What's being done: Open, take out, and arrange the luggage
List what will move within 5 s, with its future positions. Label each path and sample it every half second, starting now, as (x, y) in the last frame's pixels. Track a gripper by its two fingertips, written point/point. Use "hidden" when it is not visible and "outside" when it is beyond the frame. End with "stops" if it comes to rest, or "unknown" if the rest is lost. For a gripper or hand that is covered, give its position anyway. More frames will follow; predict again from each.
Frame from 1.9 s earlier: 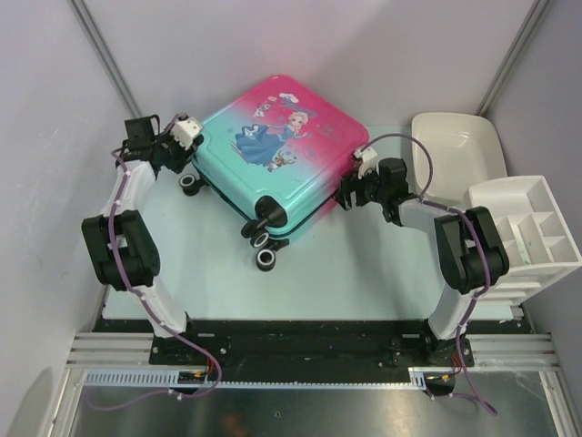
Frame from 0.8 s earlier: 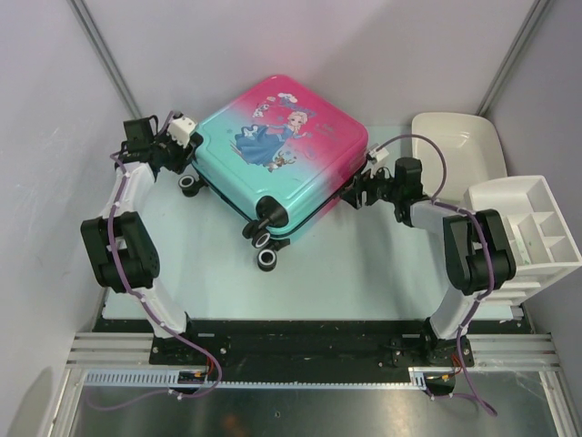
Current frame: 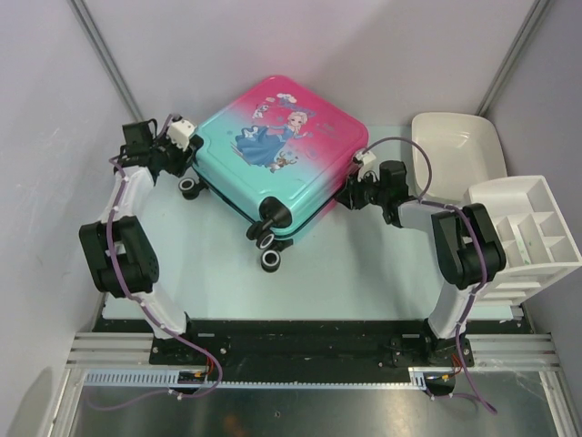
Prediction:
pink and teal suitcase: (277, 160) (277, 161) (277, 165) (279, 170) (284, 172) (281, 170) (260, 159) (252, 154) stops
robot's left gripper: (181, 154)/(193, 163) (182, 157)/(194, 165) (181, 165)/(194, 172) (181, 168)/(194, 174) (188, 178)/(202, 182) (187, 181)/(201, 184) (173, 192)/(188, 191) (169, 185)/(181, 182) stops
robot's right gripper: (337, 197)/(341, 194) (347, 196)/(347, 196) (339, 207)/(339, 207) (318, 233)/(318, 233) (288, 273)/(288, 273) (334, 233)/(352, 220) (320, 202)/(336, 195) (336, 189)/(347, 175) (314, 205)/(320, 189) (307, 199)/(311, 189) (311, 198)/(311, 198)

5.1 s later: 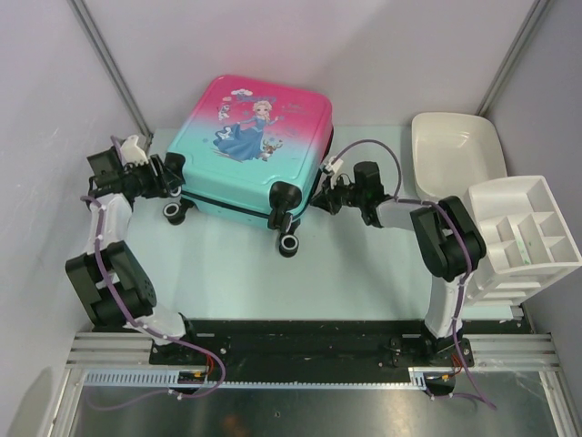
robot's left gripper: (170, 184)/(182, 182) (170, 184)/(182, 181) (166, 183)/(179, 180) (154, 184)/(180, 188) (227, 193)/(240, 222) (265, 210)/(277, 233) (282, 207)/(295, 227) (258, 200)/(268, 216) (272, 222)/(275, 228) (252, 215)/(263, 229) (256, 235)/(271, 248)
robot's right gripper: (310, 203)/(310, 203) (306, 214)/(306, 214) (290, 231)/(290, 231) (297, 226)/(297, 226) (301, 226)/(301, 226) (310, 222)/(310, 222) (305, 220)/(305, 220) (299, 226)/(299, 226) (289, 228)/(289, 228) (281, 230)/(283, 230) (299, 231)/(312, 223)

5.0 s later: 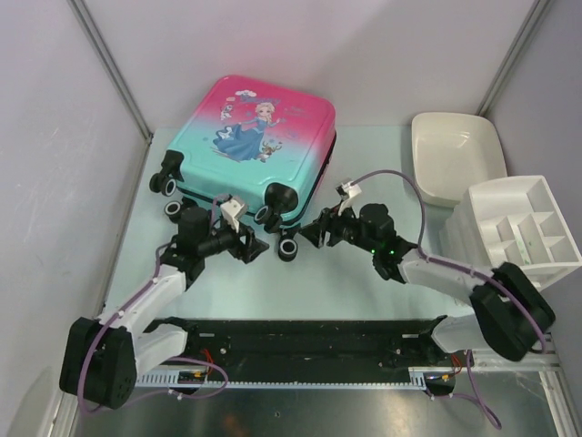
pink and teal suitcase: (250, 154) (250, 154) (250, 154) (250, 154) (250, 154) (250, 154) (246, 154) (241, 155) stops
robot's left gripper: (254, 231)/(269, 245) (277, 238)/(289, 249) (262, 232)/(280, 255) (256, 242)/(277, 254) (257, 245)/(276, 251) (261, 245)/(278, 252) (265, 239)/(279, 247) (258, 232)/(273, 239) (249, 228)/(262, 233) (257, 230)/(265, 234) (249, 230)/(257, 232)
robot's right gripper: (298, 231)/(311, 223) (303, 236)/(317, 225) (297, 229)/(303, 194) (290, 221)/(272, 191) (281, 239)/(258, 215) (276, 228)/(258, 212) (272, 223)/(260, 210) (243, 221)/(233, 206) (238, 220)/(228, 203) (243, 222)/(233, 204) (238, 219)/(229, 201)

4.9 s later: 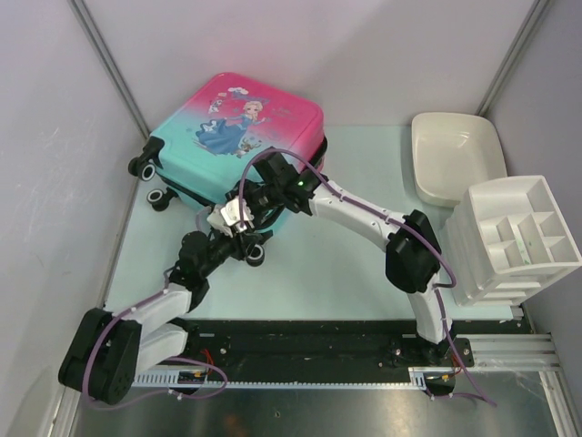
robot's left gripper: (250, 230)/(258, 233) (231, 230)/(248, 231) (248, 231)/(261, 235) (257, 232)/(264, 233) (233, 222)/(233, 222) (226, 223)/(242, 240) (251, 240)/(249, 254) (257, 232)/(250, 244) (265, 229)/(253, 241) (262, 230)/(261, 231) (261, 231)/(261, 231)

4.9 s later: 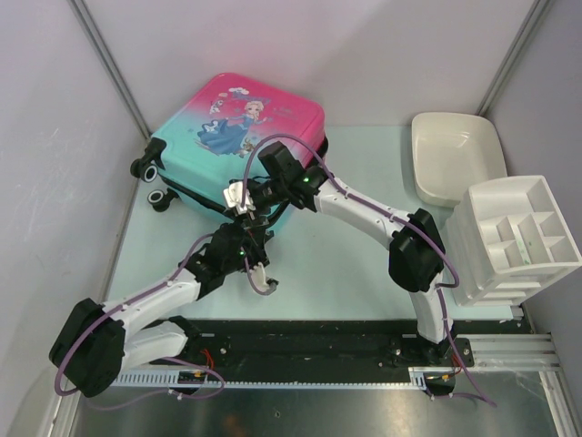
robot's left gripper: (261, 231)/(261, 231) (238, 236)/(238, 236) (224, 234)/(220, 244) (217, 218)/(228, 231) (236, 227)/(245, 234) (242, 225)/(248, 230) (238, 225)/(238, 225) (217, 214)/(217, 214) (240, 226)/(251, 240) (245, 224)/(250, 228) (231, 221)/(231, 221)
robot's right gripper: (239, 224)/(231, 201) (239, 225)/(231, 202) (241, 224)/(232, 201) (240, 224)/(232, 201) (240, 224)/(232, 200) (240, 224)/(232, 200) (242, 225)/(235, 201) (248, 224)/(241, 200) (248, 224)/(241, 200) stops

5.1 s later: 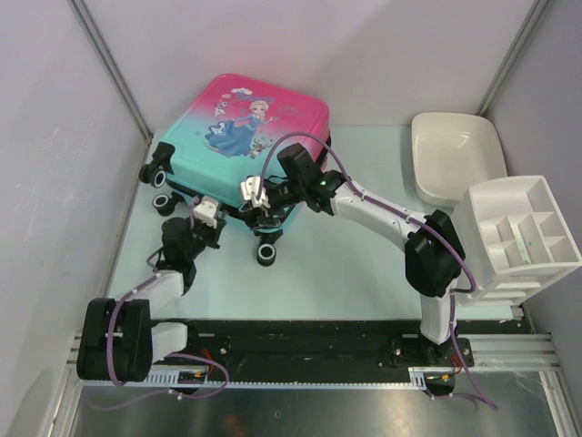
pink and teal suitcase: (244, 156) (248, 156) (252, 156) (252, 154) (254, 153) (259, 151) (269, 152) stops
robot's left gripper: (222, 220)/(222, 220) (200, 215)/(200, 215) (178, 207)/(178, 207) (169, 188)/(169, 188) (179, 170)/(179, 170) (192, 164)/(192, 164) (203, 179)/(203, 179) (204, 178)/(204, 178) (165, 147)/(189, 152) (168, 139)/(198, 150) (200, 184)/(221, 189)
robot's right gripper: (252, 225)/(246, 201) (274, 221)/(269, 196) (296, 202)/(296, 184) (300, 200)/(301, 183) (306, 197)/(306, 179) (318, 190)/(319, 172) (336, 189)/(337, 171) (353, 200)/(358, 181) (371, 199)/(385, 185) (361, 178)/(380, 171) (361, 179)/(382, 175)

